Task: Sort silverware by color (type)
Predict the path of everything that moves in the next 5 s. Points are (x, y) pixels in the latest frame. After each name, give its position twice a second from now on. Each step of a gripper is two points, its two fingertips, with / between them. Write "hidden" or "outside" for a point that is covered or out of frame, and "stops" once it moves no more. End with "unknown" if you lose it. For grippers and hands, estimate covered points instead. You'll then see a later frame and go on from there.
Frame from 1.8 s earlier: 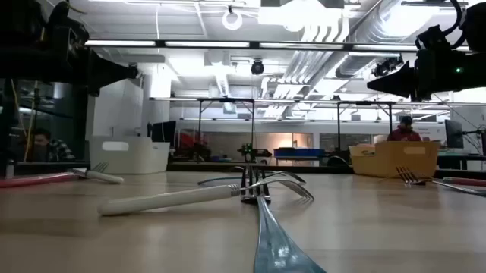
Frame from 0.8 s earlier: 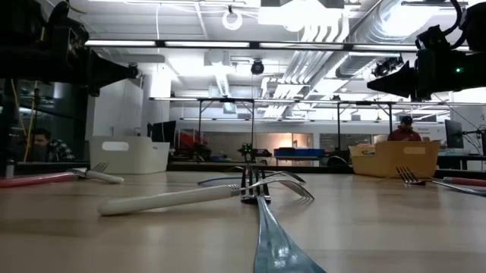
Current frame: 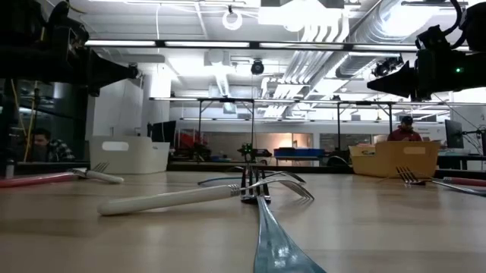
red-handled fork: (446, 180) (446, 180) (446, 180) (446, 180) (446, 180) (446, 180) (446, 180) (446, 180) (446, 180) (443, 180) (436, 180)
robot's right gripper: (367, 87)/(367, 87) (367, 87)/(367, 87) (367, 86)/(367, 86) (370, 54)/(370, 54) (384, 15)/(384, 15) (375, 20)/(375, 20) (351, 60)/(351, 60) (375, 118)/(378, 121) (426, 165)/(430, 164) (419, 180)/(423, 178) (413, 180)/(413, 180)

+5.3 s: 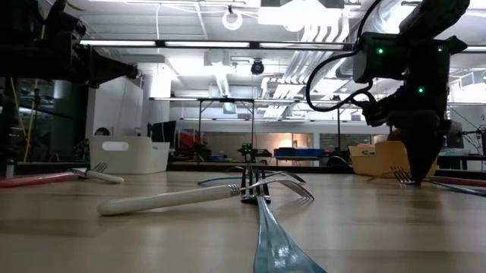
red-handled fork: (433, 180) (413, 99) (462, 17) hidden hidden hidden hidden hidden hidden hidden hidden
robot's left gripper: (134, 70)/(134, 70) (134, 71)/(134, 71) (134, 71)/(134, 71) (134, 76)/(134, 76) (134, 77)/(134, 77) (134, 77)/(134, 77) (134, 77)/(134, 77) (134, 77)/(134, 77) (134, 77)/(134, 77) (135, 84)/(135, 84) (138, 90)/(138, 90)
robot's right gripper: (418, 180)/(419, 179) (377, 95)/(378, 96) outside outside outside outside outside outside outside (402, 75)/(402, 75) (245, 99)/(245, 99)

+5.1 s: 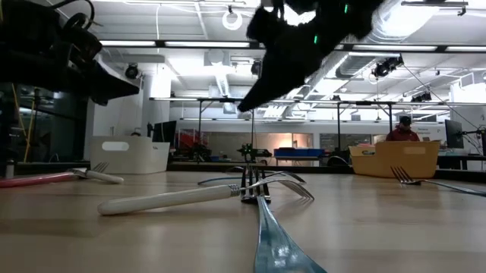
silver metal fork: (251, 178) (251, 178) (251, 178) (251, 178) (251, 178) (251, 178) (251, 178) (248, 178) (235, 166) (222, 118) (175, 107)
robot's left gripper: (138, 92)/(138, 92) (143, 101)/(143, 101) (165, 98)/(165, 98) (182, 117)/(181, 116) (202, 130)/(201, 129) (231, 154)/(232, 153) (234, 179)/(236, 181) (227, 184)/(227, 185) (217, 169)/(217, 169) (199, 121)/(200, 121) (161, 107)/(162, 107)
robot's right gripper: (238, 111)/(238, 111) (239, 109)/(239, 109) (247, 96)/(247, 96) (247, 87)/(247, 87) (248, 89)/(248, 89) (253, 91)/(253, 91) stops

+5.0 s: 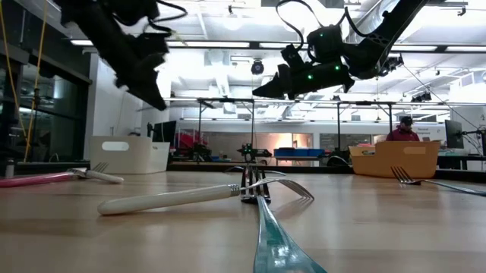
silver metal fork: (175, 107) (137, 108) (129, 121) hidden hidden hidden hidden hidden hidden hidden hidden
robot's left gripper: (161, 107)/(162, 107) (128, 109)/(129, 109) (125, 119)/(127, 120) (121, 138)/(122, 138) (126, 145)/(127, 145) (126, 156)/(129, 156) (128, 138)/(133, 139) (156, 96)/(156, 96) (177, 75)/(177, 75) (174, 83)/(174, 83) (174, 83)/(174, 83)
robot's right gripper: (253, 93)/(253, 93) (254, 93)/(254, 93) (254, 94)/(254, 94) (254, 94)/(254, 94) (254, 94)/(254, 94) (254, 94)/(254, 94) (254, 94)/(254, 94) (254, 94)/(254, 94) (254, 94)/(254, 94) (250, 89)/(250, 89) (251, 109)/(253, 110)

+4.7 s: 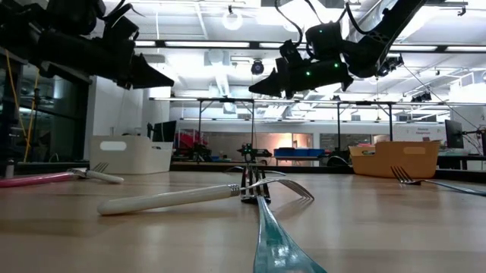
robot's left gripper: (174, 83)/(174, 83) (174, 83)/(174, 83) (174, 83)/(174, 83) (173, 83)/(173, 83) (170, 89)/(170, 89) (163, 109)/(163, 109) (140, 115)/(140, 115) (115, 138)/(109, 136) (116, 161)/(103, 162) (110, 176)/(98, 178) (100, 185)/(89, 187)
robot's right gripper: (249, 89)/(249, 89) (256, 115)/(260, 115) (269, 127)/(274, 128) (266, 123)/(266, 124) (259, 119)/(259, 119) (250, 121)/(250, 121) (245, 110)/(245, 110) (244, 107)/(244, 107) stops

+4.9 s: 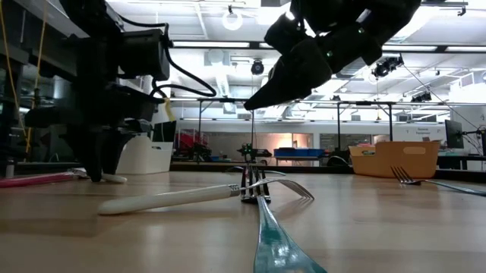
white-handled fork: (98, 175) (84, 169) (96, 154) (155, 123) (204, 87) (212, 60) (213, 48) (213, 43) (213, 40) stops
robot's left gripper: (103, 185)/(91, 188) (97, 179)/(92, 180) (106, 162)/(102, 162) (189, 111)/(188, 109) (215, 73)/(216, 70) (217, 46)/(217, 42) (217, 35)/(217, 32) (217, 29)/(217, 25) (216, 26)/(217, 22) stops
robot's right gripper: (246, 107)/(246, 107) (246, 105)/(246, 105) (260, 96)/(260, 96) (267, 102)/(267, 103) (254, 78)/(257, 88) (238, 47)/(242, 60) (214, 40)/(218, 56) (215, 41)/(218, 57) (214, 31)/(216, 48) (208, 39)/(211, 53) (208, 44)/(209, 45)

